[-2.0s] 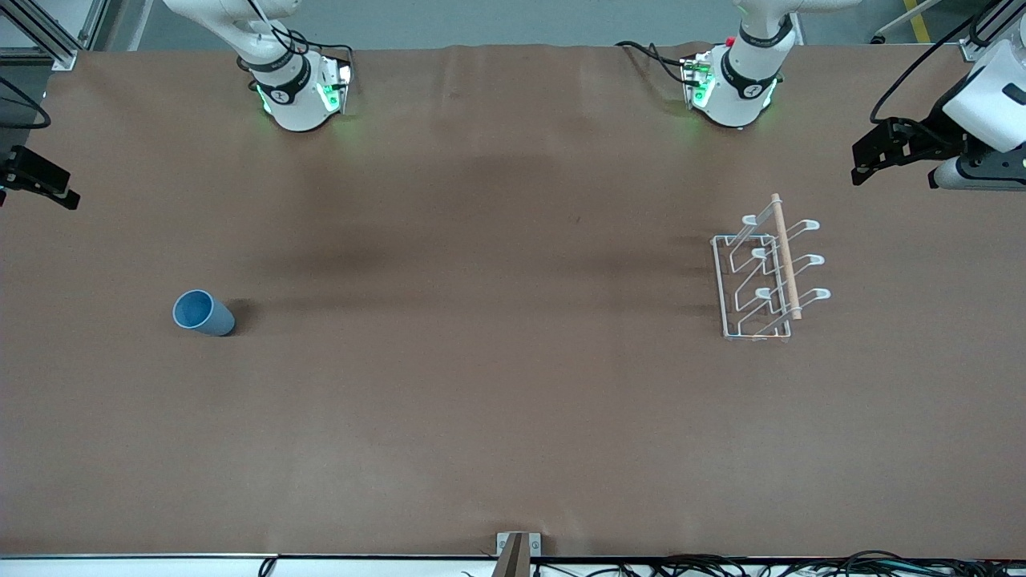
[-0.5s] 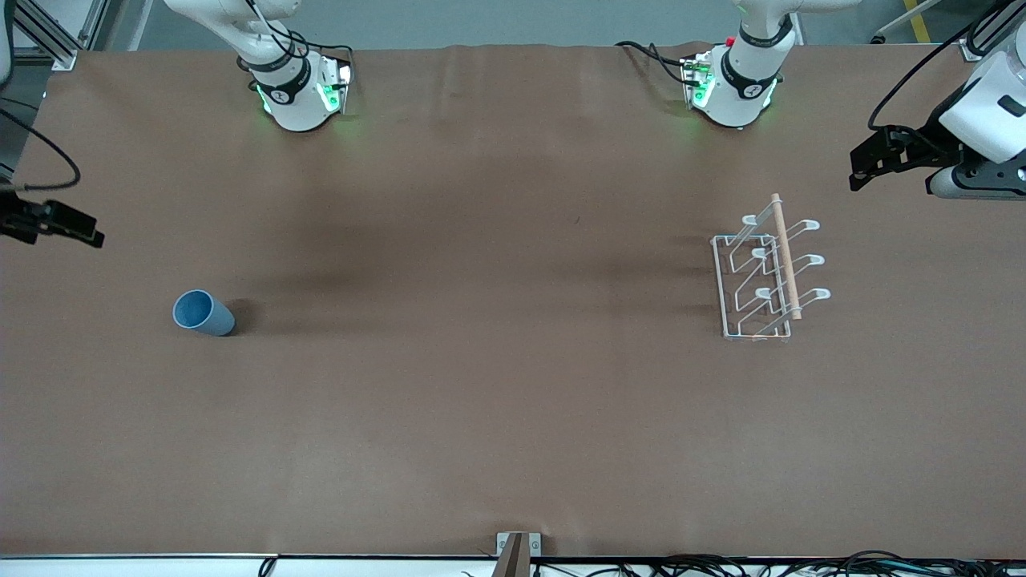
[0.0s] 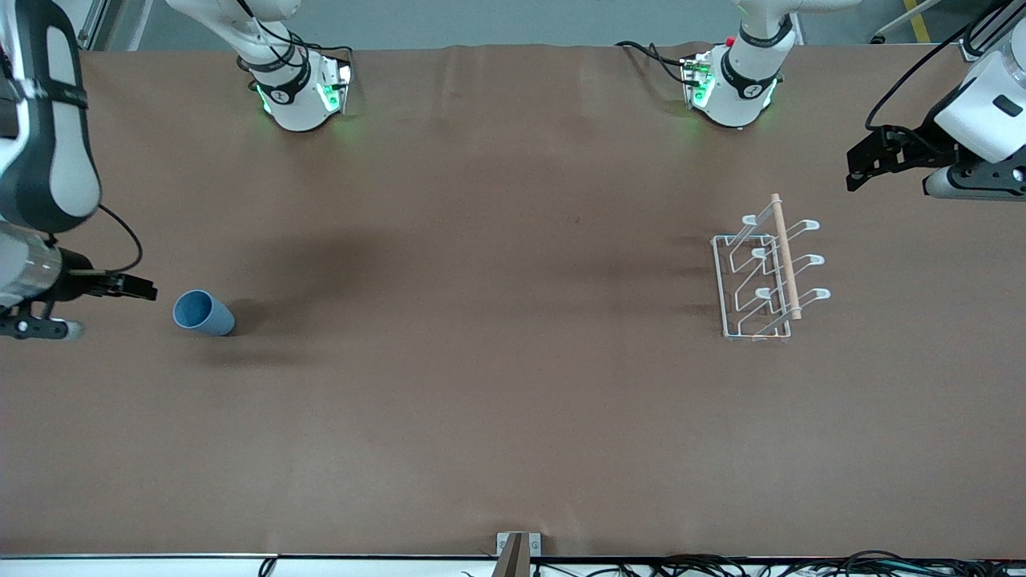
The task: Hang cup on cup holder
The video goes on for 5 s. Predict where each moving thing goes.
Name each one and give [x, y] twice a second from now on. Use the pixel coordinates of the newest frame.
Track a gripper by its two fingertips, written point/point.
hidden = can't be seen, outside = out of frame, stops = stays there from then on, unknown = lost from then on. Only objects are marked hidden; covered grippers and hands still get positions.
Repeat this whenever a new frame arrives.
blue plastic cup: [204, 313] [204, 313] [203, 312] [198, 310] [221, 292] [267, 262] [312, 232] [365, 232] [397, 232] [414, 228] [417, 228]
robot's left gripper: [851, 186]/[921, 189] [851, 186]/[921, 189] [850, 185]/[920, 189] [842, 184]/[912, 189] [832, 182]/[902, 188] [808, 177]/[877, 186] [701, 154]/[766, 179] [533, 152]/[591, 194] [441, 156]/[488, 203] [407, 183]/[446, 229] [408, 195]/[438, 241]
robot's right gripper: [100, 289]/[149, 293] [143, 299]/[179, 302] [165, 313]/[197, 315] [184, 311]/[187, 312] [185, 297]/[187, 297] [239, 250]/[240, 250] [310, 233]/[311, 233] [365, 232]/[365, 231] [403, 231]/[403, 231] [415, 227]/[415, 226] [417, 226]/[417, 226]

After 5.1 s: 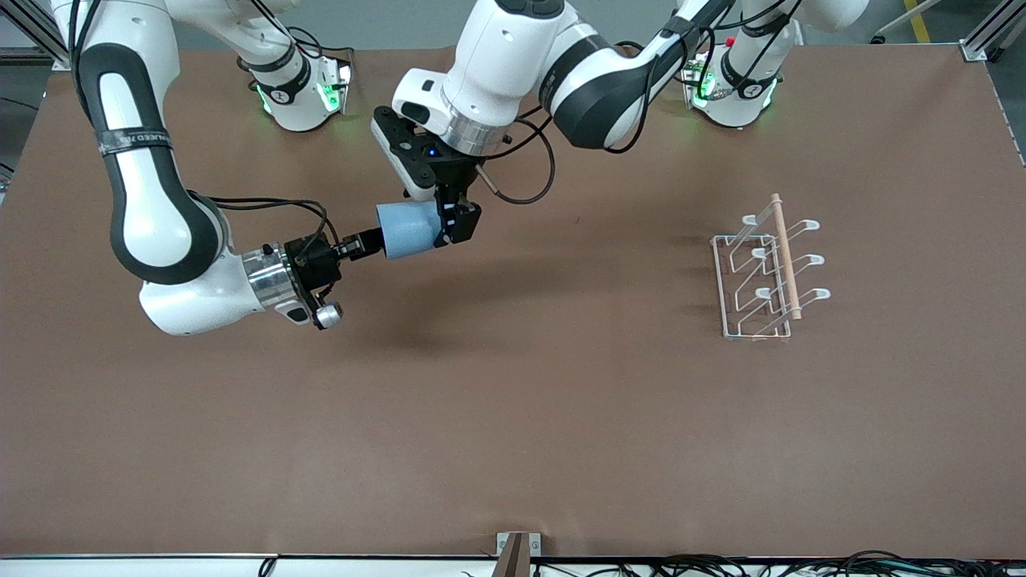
blue plastic cup: [417, 228] [417, 228] [450, 236] [559, 254] [733, 293] [799, 311] [786, 308] [777, 303] [768, 299] [759, 295] [750, 296]
robot's left gripper: [408, 198]/[437, 244] [416, 217]/[433, 254] [444, 226]/[460, 260] [567, 235]/[587, 269] [761, 279]/[780, 318] [826, 293]/[833, 334] [816, 290]/[816, 328] [806, 286]/[804, 324] [797, 282]/[797, 318] [787, 274]/[788, 310] [780, 267]/[785, 308]
robot's right gripper: [417, 226]/[417, 226] [416, 227]/[417, 226] [414, 229]/[416, 227] [349, 270]/[366, 266] [245, 287]/[273, 287] [123, 274]/[168, 275] [62, 259]/[113, 260] [47, 242]/[109, 239] [45, 219]/[108, 215] [29, 209]/[96, 206] [27, 202]/[93, 202]

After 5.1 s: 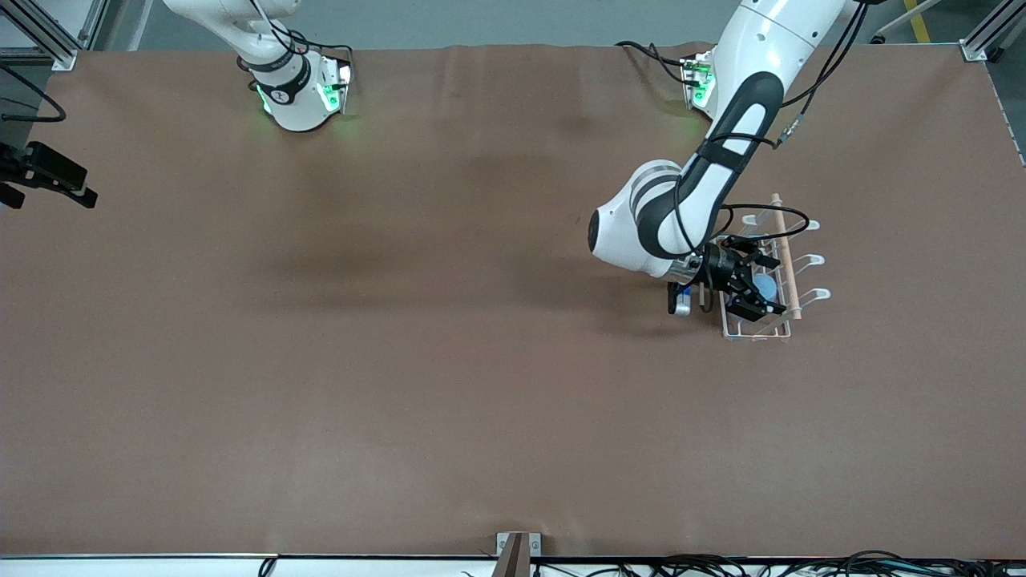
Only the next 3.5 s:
robot's left gripper: [778, 266]/[784, 308] [767, 264]/[781, 302] [730, 246]/[776, 278] [731, 220]/[800, 231] [815, 196]/[895, 200] [845, 176]/[920, 175] [836, 160]/[904, 158] [833, 169]/[902, 167]

